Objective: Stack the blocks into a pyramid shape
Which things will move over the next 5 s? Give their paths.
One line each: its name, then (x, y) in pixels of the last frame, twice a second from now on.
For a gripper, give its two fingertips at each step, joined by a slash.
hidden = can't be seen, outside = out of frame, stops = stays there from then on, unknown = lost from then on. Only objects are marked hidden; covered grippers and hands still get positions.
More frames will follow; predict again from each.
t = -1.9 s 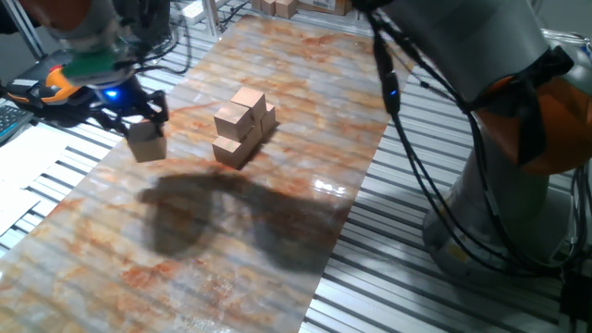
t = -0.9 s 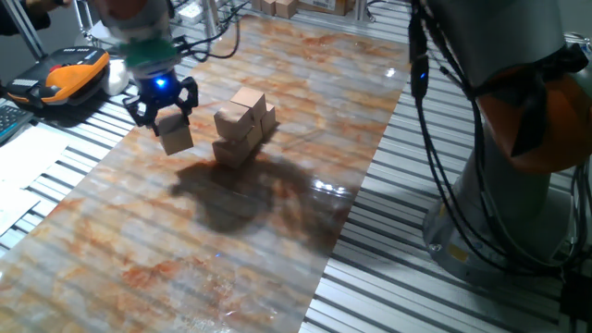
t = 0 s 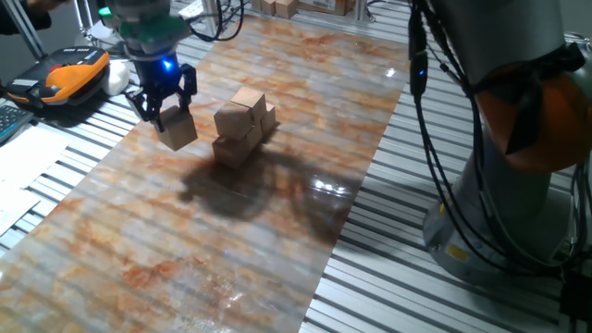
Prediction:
wooden cube block: (176, 129) (179, 125) (184, 120) (189, 115) (194, 111) (200, 106) (209, 102) (214, 100) (218, 98) (223, 97) (225, 96)
gripper: (161, 127)/(184, 115) (166, 126)/(185, 111) (174, 120)/(189, 104) (178, 117)/(193, 101) (181, 110)/(198, 94) (190, 109)/(207, 93) (198, 103)/(214, 88) (203, 101)/(219, 86) (209, 99)/(224, 84) (214, 98)/(228, 83) (216, 97)/(229, 82)

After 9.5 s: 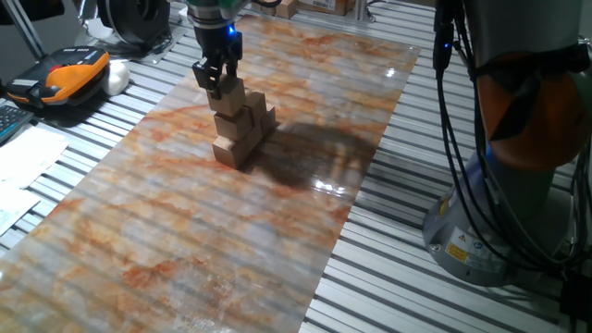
wooden cube block: (226, 95) (227, 95) (227, 95) (228, 89) (232, 88) (236, 90) stops

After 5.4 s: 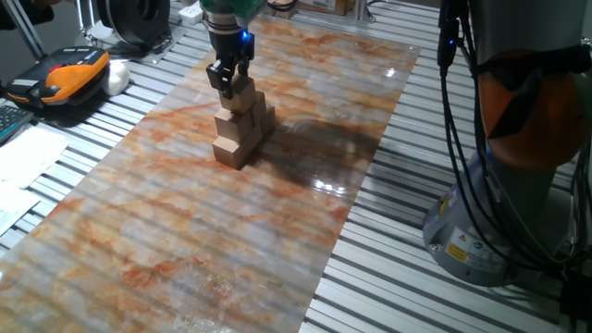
gripper: (229, 95)/(243, 80) (229, 95)/(243, 81) (228, 95)/(243, 81) (226, 95)/(245, 79) (225, 94)/(245, 79) (222, 81)/(243, 66) (228, 72)/(238, 64) (227, 69)/(228, 68) (227, 72)/(227, 72) (227, 79)/(227, 79) (228, 79)/(228, 79)

